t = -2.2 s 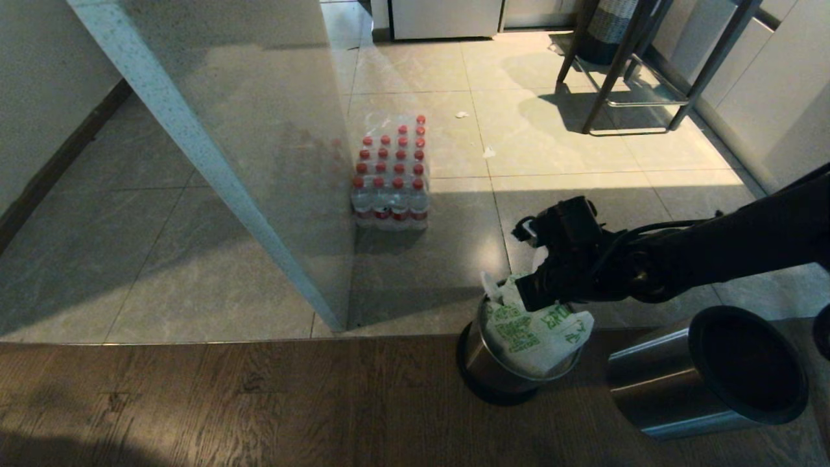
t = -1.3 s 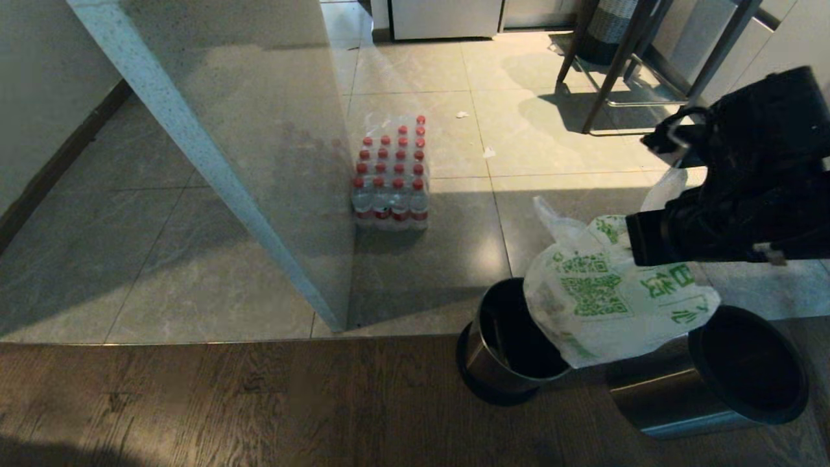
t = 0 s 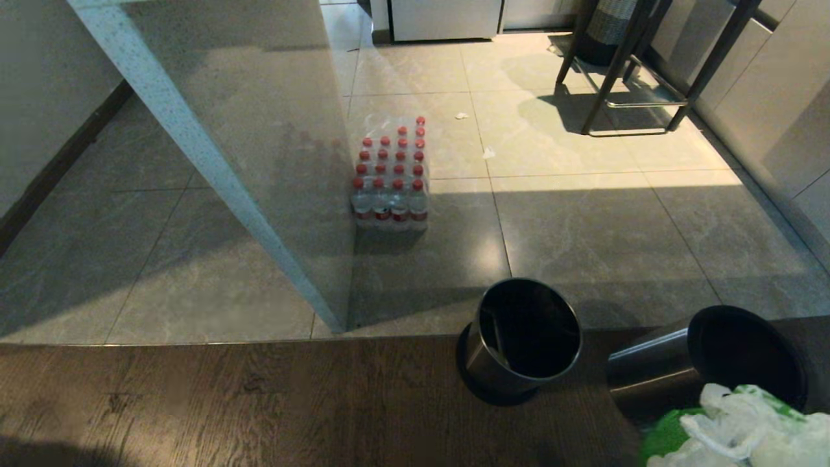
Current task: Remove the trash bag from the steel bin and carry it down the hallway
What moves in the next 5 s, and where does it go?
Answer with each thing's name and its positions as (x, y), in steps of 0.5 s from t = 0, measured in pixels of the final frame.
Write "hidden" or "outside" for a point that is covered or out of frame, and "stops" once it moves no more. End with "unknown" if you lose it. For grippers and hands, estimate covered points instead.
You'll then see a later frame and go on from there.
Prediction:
white and green plastic trash bag: (748, 444) (722, 427) (728, 436) (735, 437) (733, 436) (740, 435) (741, 436) (741, 438) (739, 441) (739, 444) (745, 444)

